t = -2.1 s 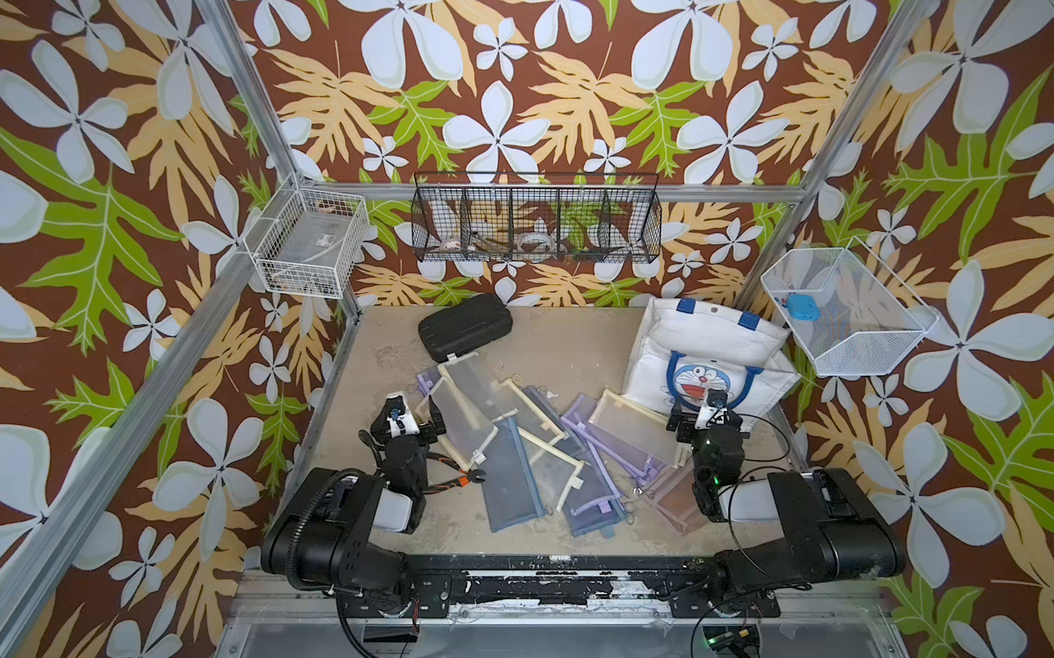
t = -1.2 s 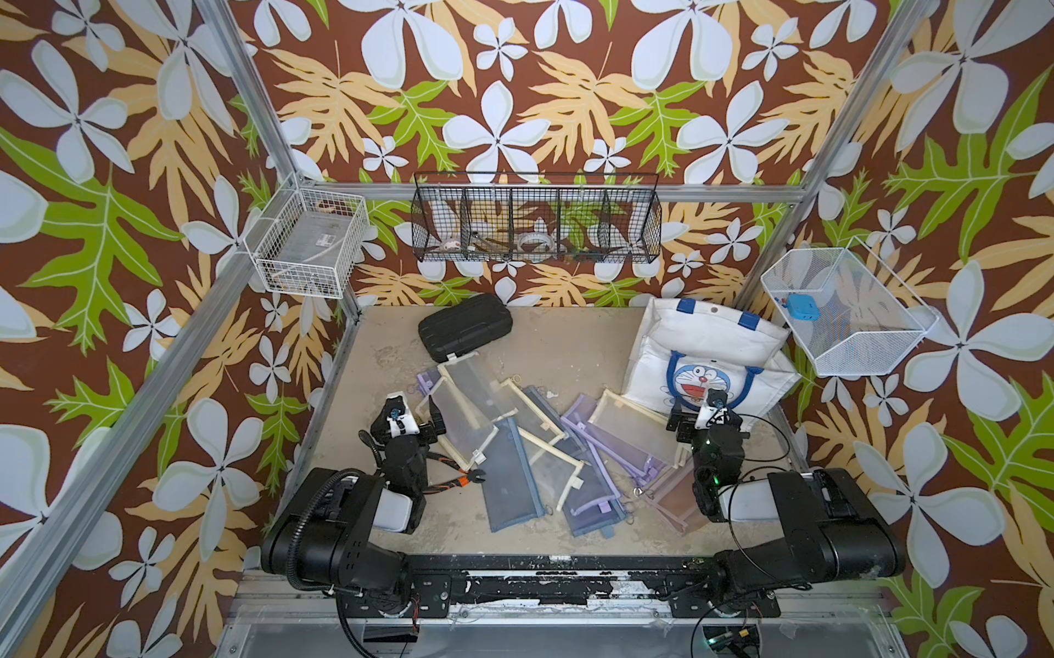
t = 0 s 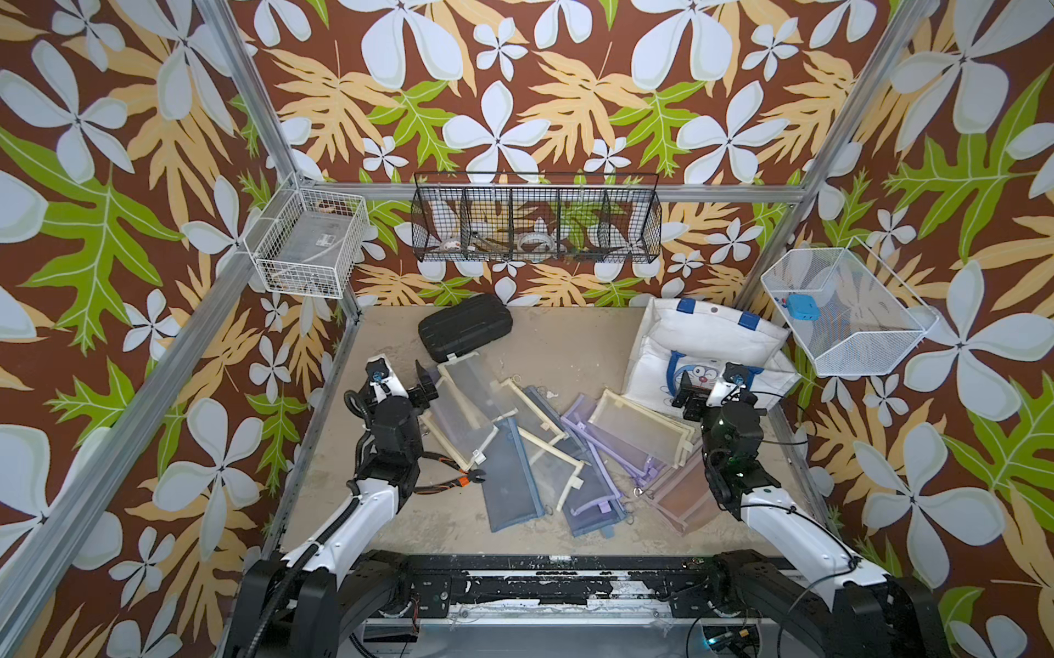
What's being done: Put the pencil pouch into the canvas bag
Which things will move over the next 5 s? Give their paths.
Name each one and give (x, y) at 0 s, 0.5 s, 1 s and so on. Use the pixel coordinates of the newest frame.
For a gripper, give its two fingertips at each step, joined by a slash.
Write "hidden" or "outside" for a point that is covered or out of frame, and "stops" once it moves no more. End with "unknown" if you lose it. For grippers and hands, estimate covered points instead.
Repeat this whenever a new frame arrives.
cream mesh pencil pouch: (458, 428) (458, 428) (458, 424) (458, 421) (458, 420) (473, 404) (527, 374) (593, 395) (614, 426) (628, 437) (642, 389)
robot's left gripper: (372, 378)/(417, 363) (430, 386)/(470, 377) (467, 419)/(502, 416) (475, 424)/(495, 423) (477, 430)/(479, 430) (477, 414)/(479, 414) (528, 382)/(530, 382) (551, 419)/(551, 420) (551, 447)/(550, 449) (551, 458)/(551, 460) (555, 438)/(554, 447)
robot's right gripper: (684, 373)/(731, 381) (619, 406)/(661, 400) (600, 443)/(637, 431) (602, 444)/(638, 432) (611, 440)/(649, 427) (609, 438)/(647, 426) (596, 454)/(625, 433) (608, 468)/(622, 429) (626, 472)/(628, 417) (631, 447)/(630, 428) (638, 432)/(638, 430)

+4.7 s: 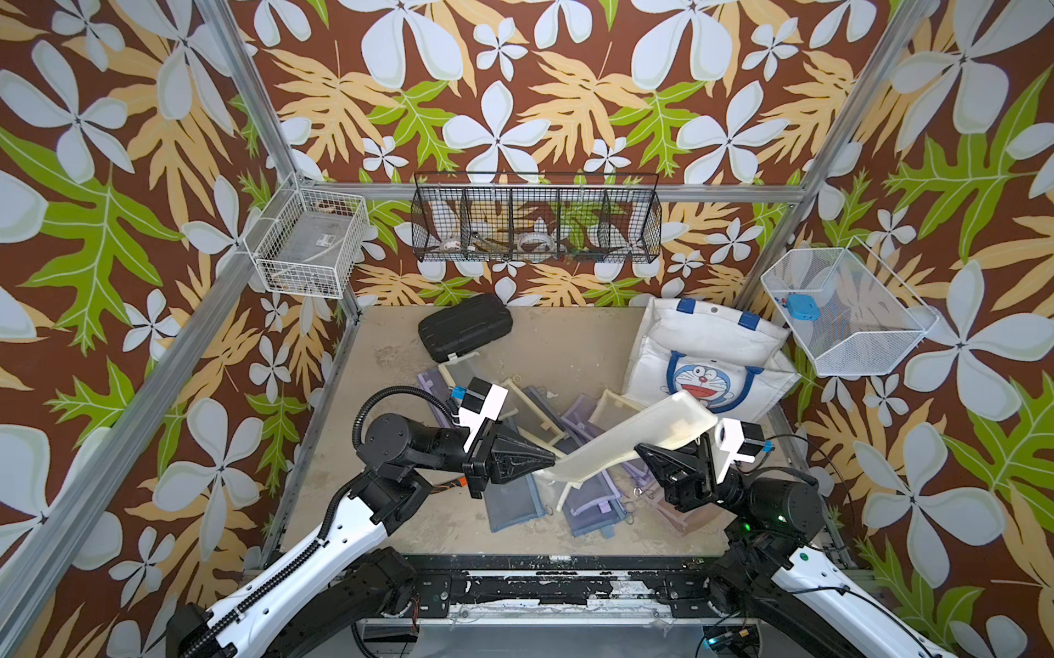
cream mesh pencil pouch: (634, 438) (647, 356) (680, 286) (702, 293) (701, 329) hidden hidden hidden hidden hidden hidden
robot's left gripper: (554, 458)/(553, 459) (533, 395)/(552, 430) (488, 405)/(525, 417) (496, 406)/(531, 422) (496, 405)/(529, 419) (486, 414)/(522, 418) (461, 448)/(497, 443) (465, 453)/(495, 446) (463, 457)/(486, 450) (465, 467)/(484, 460) (466, 472)/(484, 465)
robot's right gripper: (636, 444)/(636, 438) (640, 391)/(641, 390) (695, 289)/(697, 288) (720, 311)/(722, 311) (706, 328)/(729, 321) (695, 327)/(737, 320) (596, 404)/(626, 384) (534, 459)/(548, 443) (507, 464)/(520, 453) (515, 460)/(531, 448) (509, 464)/(522, 455)

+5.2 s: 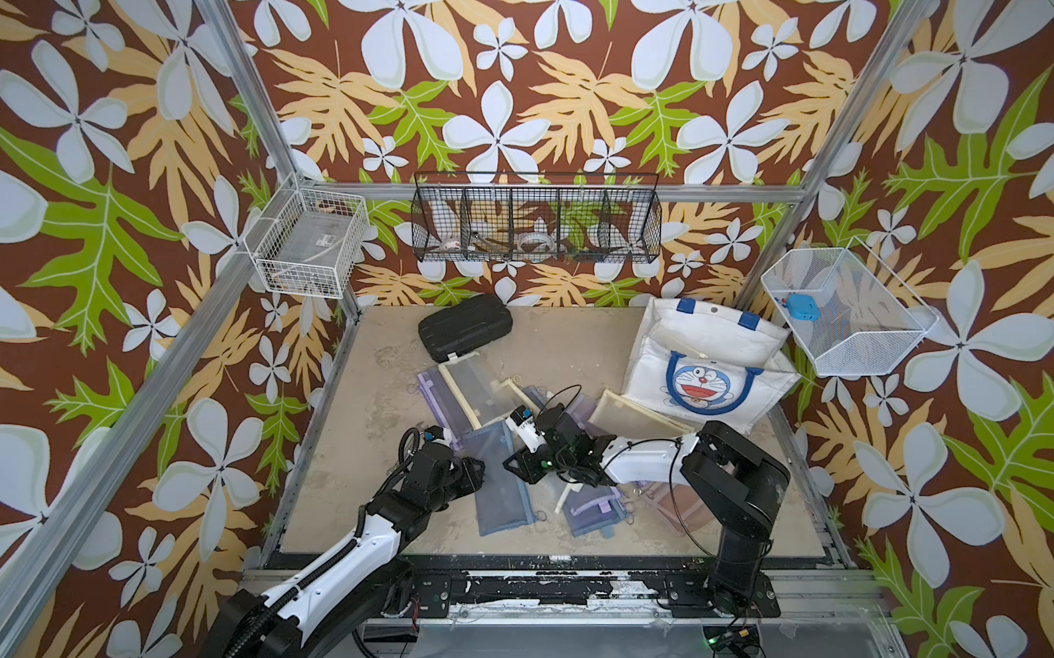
blue mesh pencil pouch: (497, 477) (509, 433) (580, 333) (670, 276) (723, 298) hidden hidden hidden hidden hidden hidden
robot's left gripper: (466, 472)/(484, 465) (468, 450)/(483, 445) (468, 429)/(486, 427) (482, 431)/(499, 431) (490, 430)/(506, 431) (492, 428)/(507, 429) (493, 427)/(509, 428) (493, 451)/(512, 450) (490, 493)/(509, 488) (495, 494)/(508, 489) (502, 489)/(513, 484)
robot's right gripper: (505, 465)/(514, 458) (513, 450)/(514, 449) (588, 323)/(590, 322) (715, 271)/(717, 270) (732, 308)/(733, 307) (718, 332)/(720, 330) (707, 337)/(730, 318) (636, 349)/(679, 320) (549, 448)/(574, 419) (530, 461)/(546, 440) (527, 464)/(539, 447)

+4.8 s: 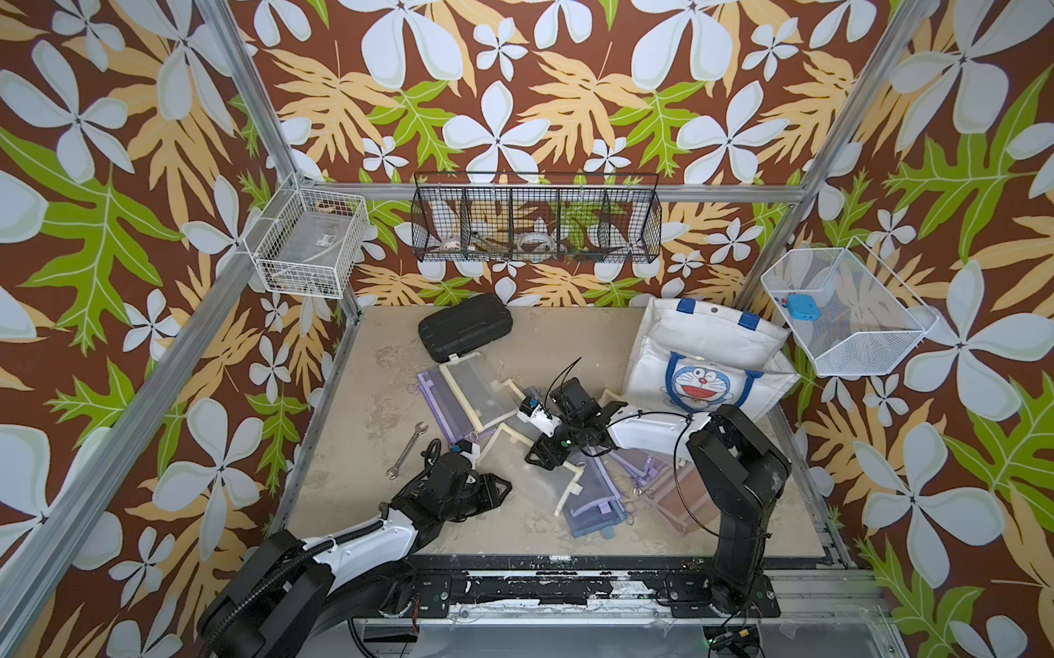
cream mesh pencil pouch: (530, 466) (533, 466) (535, 466) (551, 398) (630, 303) (684, 288) (700, 311) (707, 329) hidden hidden hidden
robot's left gripper: (499, 492)/(511, 487) (509, 479)/(519, 475) (509, 479)/(517, 476) (497, 455)/(507, 454) (507, 454)/(519, 453) (517, 451)/(527, 452) (519, 450)/(530, 451) (518, 449)/(528, 449) (512, 424)/(526, 423) (451, 418)/(467, 409) (456, 411)/(469, 403)
robot's right gripper: (527, 462)/(541, 443) (530, 470)/(541, 454) (536, 459)/(536, 458) (557, 400)/(558, 398) (645, 307)/(646, 306) (705, 292)/(706, 290) (718, 319)/(719, 317) (712, 339)/(728, 321) (690, 304)/(744, 274) (575, 397)/(616, 374) (559, 430)/(595, 410)

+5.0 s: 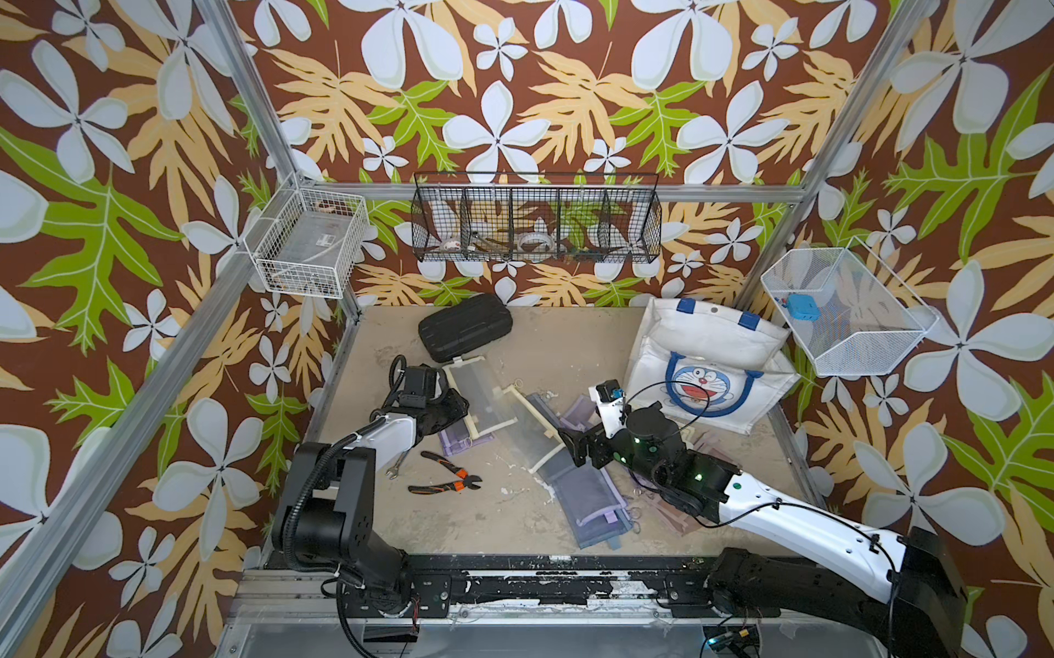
cream mesh pencil pouch: (479, 396) (479, 396) (482, 395) (497, 377) (540, 395) (558, 411) (607, 348) (671, 304) (719, 309) (711, 332) hidden
robot's left gripper: (456, 411)/(469, 403) (464, 415)/(473, 407) (469, 402)/(470, 401) (484, 389)/(485, 389) (510, 414)/(510, 416) (523, 427)/(523, 429) (512, 391)/(526, 420) (499, 401)/(522, 410) (503, 398)/(521, 411) (501, 398)/(520, 410) (489, 389)/(514, 391)
robot's right gripper: (559, 430)/(595, 410) (557, 430)/(592, 410) (562, 426)/(598, 407) (561, 404)/(584, 390) (562, 417)/(569, 392) (573, 409)/(572, 403) (603, 365)/(604, 363) (681, 307)/(683, 305) (728, 320)/(730, 318) (712, 334)/(720, 328) (701, 319)/(741, 297)

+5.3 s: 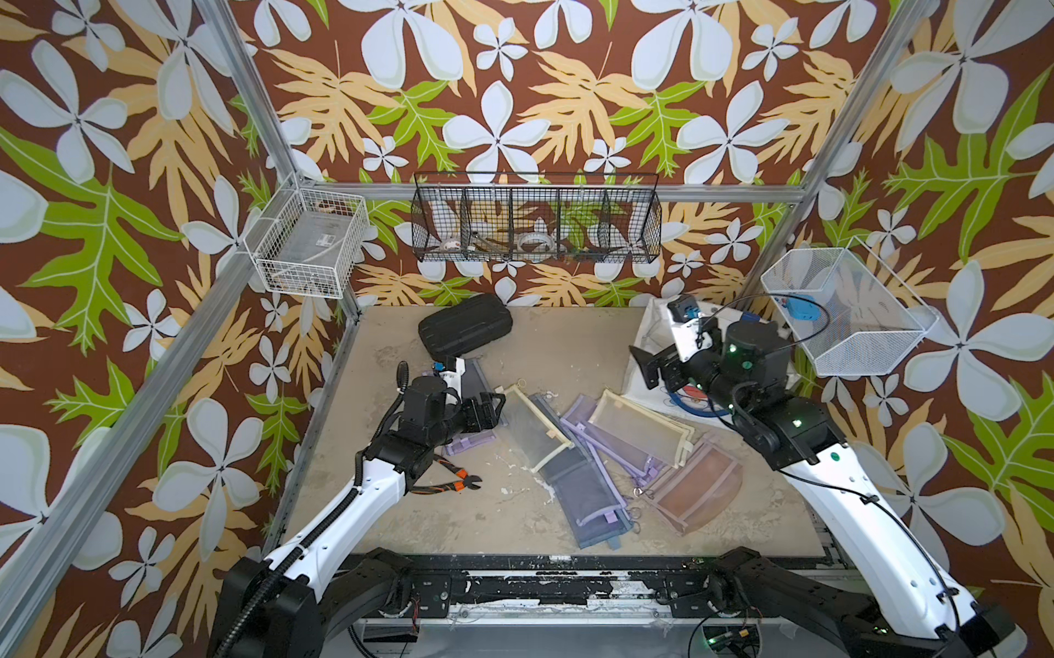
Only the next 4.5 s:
cream mesh pencil pouch: (529, 428) (529, 428) (529, 428) (529, 427) (530, 426) (540, 423) (544, 412) (552, 447) (548, 470) (540, 479)
robot's left gripper: (474, 401)/(505, 398) (496, 452)/(520, 445) (507, 473)/(524, 464) (523, 459)/(529, 454) (527, 454)/(528, 453) (537, 439)/(538, 439) (545, 420)/(546, 420) (559, 454)/(560, 455) (534, 502)/(535, 502) (521, 512)/(522, 513)
robot's right gripper: (633, 346)/(678, 320) (561, 429)/(594, 409) (557, 451)/(588, 428) (561, 452)/(593, 430) (567, 452)/(600, 430) (567, 432)/(597, 412) (584, 438)/(611, 409) (592, 440)/(624, 414) (581, 467)/(612, 447) (559, 474)/(586, 457)

